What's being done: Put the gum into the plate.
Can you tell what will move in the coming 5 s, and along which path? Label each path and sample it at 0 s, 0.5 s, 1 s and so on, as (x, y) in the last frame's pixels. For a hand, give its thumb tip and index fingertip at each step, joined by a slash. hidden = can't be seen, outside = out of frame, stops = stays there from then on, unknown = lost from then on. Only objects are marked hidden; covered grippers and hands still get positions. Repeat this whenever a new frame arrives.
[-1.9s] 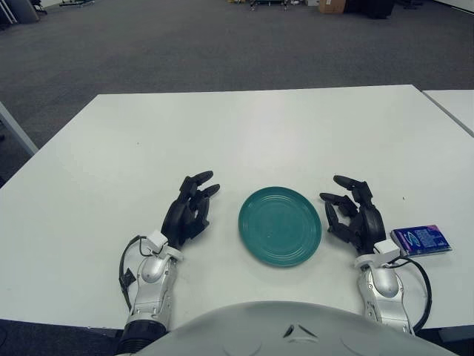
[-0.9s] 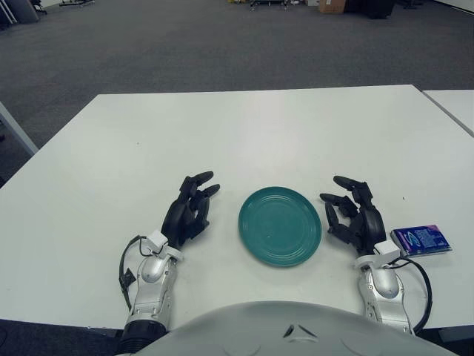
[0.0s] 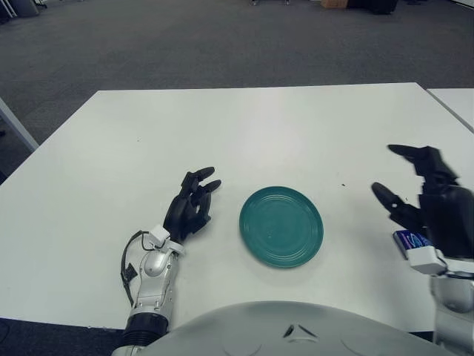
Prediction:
blue gum pack: (424, 243) (425, 244) (426, 245) (427, 245) (427, 245) (427, 245) (428, 244) (428, 243) (429, 235) stops
left robot hand: (208, 194)/(214, 168) (210, 191)/(215, 167) (210, 190)/(215, 166) (209, 188)/(214, 165) (207, 187)/(211, 164) (206, 186)/(211, 164) (206, 186)/(210, 163) (206, 185)/(210, 163) (206, 185)/(210, 163) stops
right robot hand: (373, 185)/(388, 146) (394, 202)/(407, 154) (395, 216)/(406, 170) (395, 227)/(405, 183) (392, 233)/(401, 191) (395, 233)/(405, 196) (398, 233)/(409, 201) (401, 233)/(413, 206) (399, 235)/(414, 207) stops

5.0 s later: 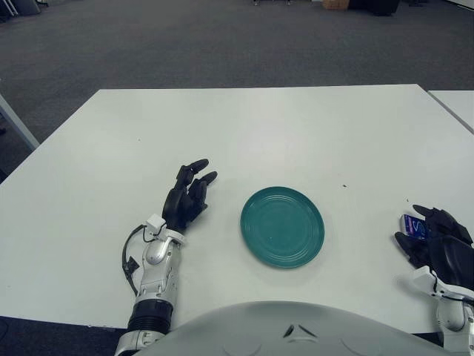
right robot hand: (396, 234)/(413, 205) (394, 233)/(411, 207) (394, 232)/(410, 212) (396, 230)/(408, 214) (399, 228)/(407, 214) (402, 225)/(407, 214) (424, 188)/(416, 179) (415, 188)/(405, 181) (405, 189)/(394, 183) (419, 199)/(413, 189) (423, 208)/(430, 179)

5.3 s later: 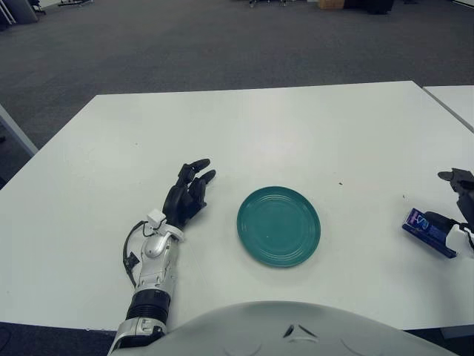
blue gum pack: (431, 233) (433, 235) (437, 237) (438, 239) (440, 240) (438, 239) (436, 237) (436, 238) (437, 236) (440, 233) (440, 232)
right robot hand: (425, 214)/(438, 174) (427, 222)/(442, 182) (426, 230)/(444, 191) (411, 232)/(430, 198) (400, 242)/(416, 208) (399, 237)/(420, 207) (398, 234)/(421, 206) (403, 233)/(426, 208) (406, 232)/(427, 214) (408, 231)/(431, 213) (409, 230)/(431, 211)

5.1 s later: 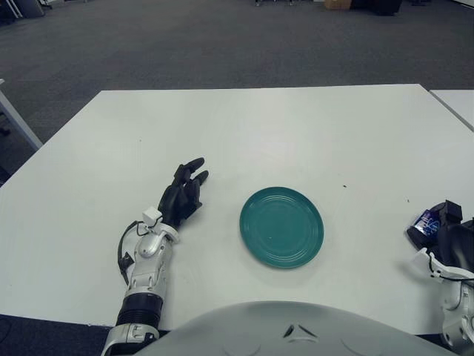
blue gum pack: (440, 231) (429, 216) (407, 197) (381, 188) (363, 186) stops
right robot hand: (409, 230)/(431, 211) (401, 222)/(416, 196) (382, 201)/(386, 177) (356, 191)/(349, 170) (333, 192)/(316, 171) (317, 194)/(299, 177) (323, 193)/(305, 178) (332, 188)/(322, 174) (348, 186)/(349, 167) (366, 193)/(372, 165) (374, 201)/(379, 169)

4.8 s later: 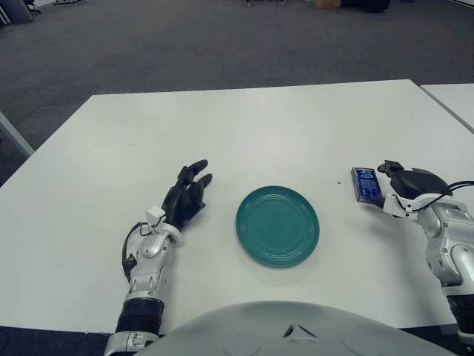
left robot hand: (201, 182)/(207, 161) (200, 182)/(207, 162) (197, 185)/(202, 157) (192, 182)/(198, 152) (188, 178)/(194, 149) (187, 177)/(193, 148) (185, 178)/(192, 148) (185, 178)/(192, 148) (185, 180)/(191, 149) stops
right robot hand: (370, 199)/(378, 169) (378, 204)/(381, 169) (383, 193)/(382, 157) (386, 187)/(384, 150) (384, 185)/(381, 150) (374, 190)/(370, 156) (363, 195)/(361, 162) (361, 197)/(358, 164) (360, 199)/(359, 164) (360, 200)/(359, 164) (360, 203)/(359, 164)

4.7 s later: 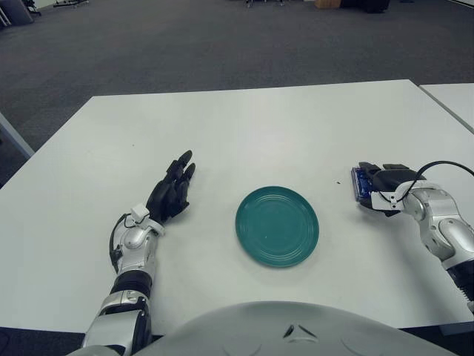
blue gum pack: (367, 185) (367, 186) (368, 185) (370, 181) (373, 177) (373, 177) (373, 176) (371, 173) (364, 161) (357, 158) (353, 161)
right robot hand: (360, 201)/(359, 164) (360, 204)/(359, 165) (360, 203)/(361, 164) (360, 196)/(367, 161) (359, 188)/(372, 159) (360, 188)/(373, 158) (362, 187)/(373, 158) (365, 181)/(368, 159) (359, 167)/(359, 152) (351, 165)/(350, 151) (348, 169)/(346, 156)

